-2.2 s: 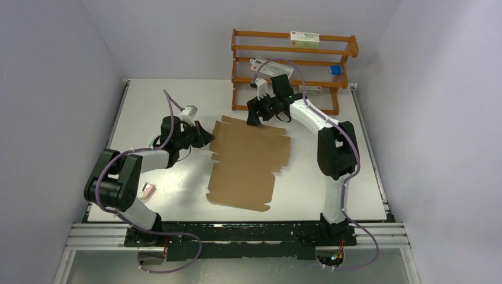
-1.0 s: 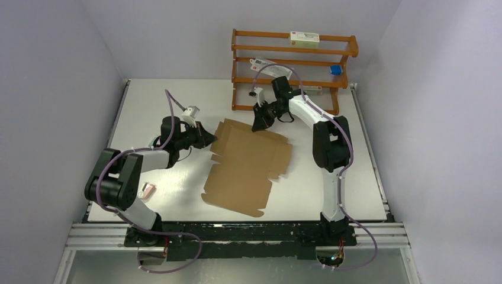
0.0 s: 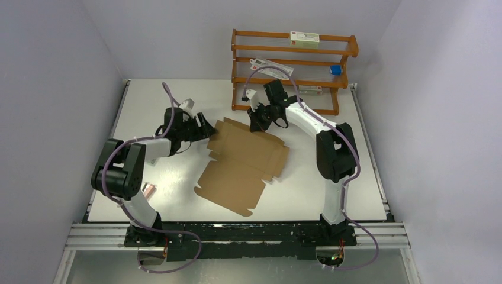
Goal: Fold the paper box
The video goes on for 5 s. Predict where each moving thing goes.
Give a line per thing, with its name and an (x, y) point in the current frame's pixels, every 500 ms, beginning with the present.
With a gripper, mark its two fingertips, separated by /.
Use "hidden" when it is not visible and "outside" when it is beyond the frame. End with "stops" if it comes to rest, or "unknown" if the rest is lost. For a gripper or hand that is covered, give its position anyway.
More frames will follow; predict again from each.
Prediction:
robot's left gripper: (206, 134)/(217, 131) (217, 116)/(226, 115) (223, 121)/(231, 117) (222, 120)/(231, 116) (224, 119)/(232, 116) (230, 124)/(237, 122) (226, 134)/(235, 132) (202, 145)/(215, 141) (203, 155)/(214, 151) (209, 154)/(216, 152) (219, 155)/(224, 154)

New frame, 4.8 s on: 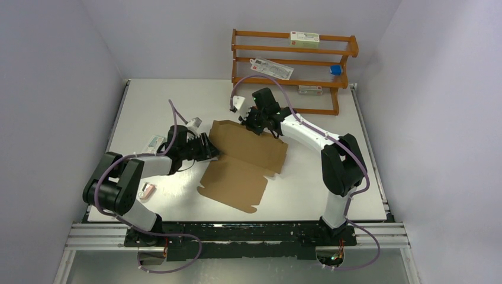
brown cardboard box: (242, 164) (245, 170) (247, 166) (247, 165) (248, 166) (252, 170) (255, 173) (255, 173) (253, 172) (252, 170) (251, 166)
robot's left gripper: (216, 154)/(221, 153) (221, 156)/(228, 156) (211, 138)/(219, 138) (195, 131)/(203, 129) (202, 136)/(210, 135) (211, 140)/(217, 141) (216, 143)/(221, 144) (211, 144)/(217, 144) (201, 145)/(212, 145) (209, 153)/(219, 153) (216, 139)/(219, 139)
robot's right gripper: (248, 128)/(248, 128) (248, 135)/(248, 134) (247, 130)/(247, 130) (245, 131)/(245, 131) (244, 134)/(244, 134) (248, 140)/(248, 139) (248, 140)/(248, 140) (245, 140)/(245, 140) (243, 139)/(243, 139) (243, 139)/(243, 139) (242, 132)/(241, 132)

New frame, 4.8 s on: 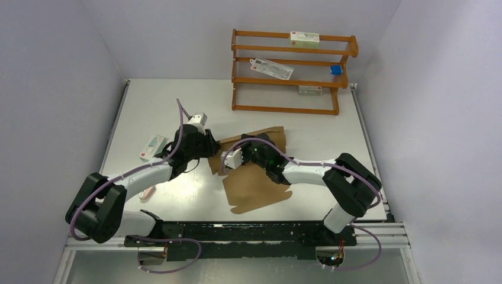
brown cardboard box: (251, 168) (253, 162) (250, 157) (254, 164) (255, 166) (252, 162) (252, 162) (251, 162) (250, 162) (249, 163) (249, 169)
robot's left gripper: (215, 146)/(220, 146) (219, 135)/(221, 135) (220, 126)/(222, 126) (223, 134)/(224, 134) (225, 135)/(225, 135) (223, 133)/(223, 133) (223, 132)/(223, 132) (222, 132)/(223, 132) (222, 131)/(223, 131) (227, 129)/(227, 129) (224, 132)/(227, 133)
robot's right gripper: (242, 136)/(242, 136) (243, 129)/(243, 129) (243, 125)/(243, 124) (245, 131)/(245, 131) (247, 131)/(248, 128) (260, 126)/(260, 121) (260, 121)/(260, 114) (262, 129)/(261, 122) (262, 128)/(262, 125) (264, 132)/(264, 131) (264, 139)/(264, 139)

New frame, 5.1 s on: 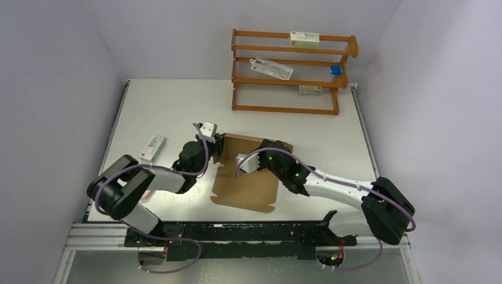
brown cardboard box: (249, 171) (247, 172) (248, 172) (253, 175) (256, 180) (257, 180) (257, 180) (254, 181) (252, 173) (250, 161) (247, 166)
robot's left gripper: (220, 133)/(225, 135) (195, 120)/(206, 122) (210, 134)/(216, 135) (217, 139)/(222, 141) (216, 154)/(222, 155) (216, 159)/(222, 160) (221, 164)/(228, 166) (221, 164)/(229, 166) (220, 156)/(225, 158) (220, 137)/(224, 138) (218, 142)/(225, 145)
robot's right gripper: (264, 140)/(264, 140) (262, 141)/(262, 141) (262, 141)/(262, 141) (263, 141)/(263, 141) (263, 145)/(263, 145) (263, 145)/(263, 145) (262, 145)/(262, 145) (260, 147)/(260, 147) (259, 145)/(259, 145) (257, 128)/(257, 128) (257, 137)/(257, 137)

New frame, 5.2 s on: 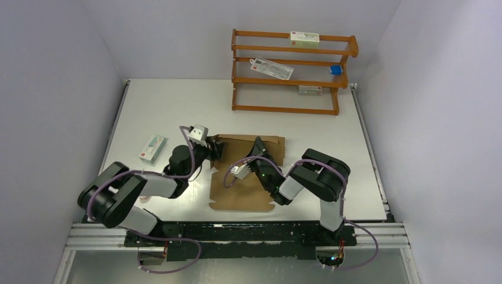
brown cardboard box: (246, 171) (245, 163) (244, 161) (245, 161) (246, 161) (248, 162) (249, 162) (246, 162) stops
robot's left gripper: (214, 137)/(226, 141) (187, 126)/(202, 127) (186, 130)/(197, 130) (196, 136)/(206, 136) (204, 139)/(212, 142) (204, 141)/(213, 144) (207, 144)/(216, 149) (211, 144)/(220, 148) (212, 139)/(220, 143) (197, 129)/(210, 134) (191, 134)/(203, 135)

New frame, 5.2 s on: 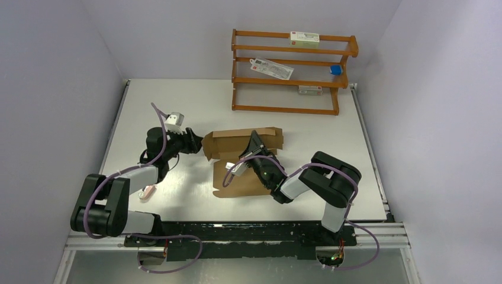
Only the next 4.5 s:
brown cardboard box: (244, 160) (246, 160) (249, 161) (248, 160) (244, 159) (240, 156) (237, 155) (236, 157) (234, 160) (231, 162)
robot's left gripper: (194, 137)/(205, 139) (203, 140)/(212, 143) (207, 139)/(216, 144) (213, 141)/(221, 146) (212, 138)/(220, 142) (213, 134)/(220, 137) (217, 128)/(222, 131) (217, 129)/(218, 129) (218, 132)/(225, 131) (204, 123)/(216, 125)
robot's right gripper: (252, 131)/(252, 131) (252, 131)/(252, 131) (253, 131)/(253, 131) (253, 131)/(253, 131) (251, 134)/(251, 134) (249, 135)/(249, 135) (249, 137)/(249, 137) stops

